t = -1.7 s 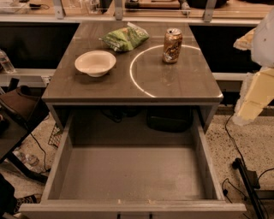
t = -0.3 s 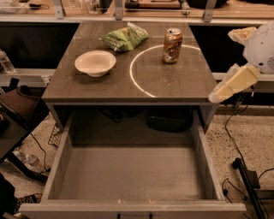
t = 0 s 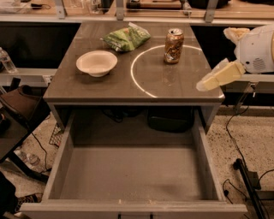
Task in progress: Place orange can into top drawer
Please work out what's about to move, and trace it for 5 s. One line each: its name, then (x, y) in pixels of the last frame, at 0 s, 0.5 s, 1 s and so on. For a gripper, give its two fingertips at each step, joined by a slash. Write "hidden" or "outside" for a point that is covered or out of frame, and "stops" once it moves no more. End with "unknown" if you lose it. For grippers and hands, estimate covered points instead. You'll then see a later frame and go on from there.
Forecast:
orange can: (173, 46) (173, 46) (173, 46) (173, 46) (173, 46) (173, 45) (174, 44) (174, 43) (173, 43) (174, 42) (180, 42)
robot gripper with yellow fingers: (199, 87)/(225, 31) (191, 82)/(222, 33) (179, 71)/(210, 30) (164, 56)/(195, 25) (161, 49)/(190, 24) (161, 44)/(187, 25) (163, 40)/(181, 27) (164, 37)/(176, 27) (162, 37)/(174, 27) (164, 37)/(175, 27) (170, 37)/(182, 25)

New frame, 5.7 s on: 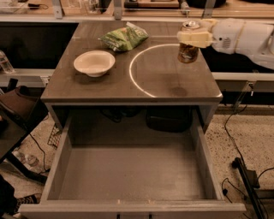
orange can: (189, 42) (210, 64) (232, 86) (232, 88) (229, 98) (220, 116) (197, 139) (178, 146) (165, 148) (164, 150) (163, 150)
robot gripper with yellow fingers: (179, 36)/(191, 23) (200, 61)/(210, 44) (221, 85)/(229, 64) (222, 88)/(229, 66) (219, 98)/(226, 76) (210, 119)/(216, 95) (187, 142)/(191, 118) (169, 149)/(173, 126) (157, 152)/(161, 130) (156, 155)/(159, 133) (155, 156)/(158, 133)

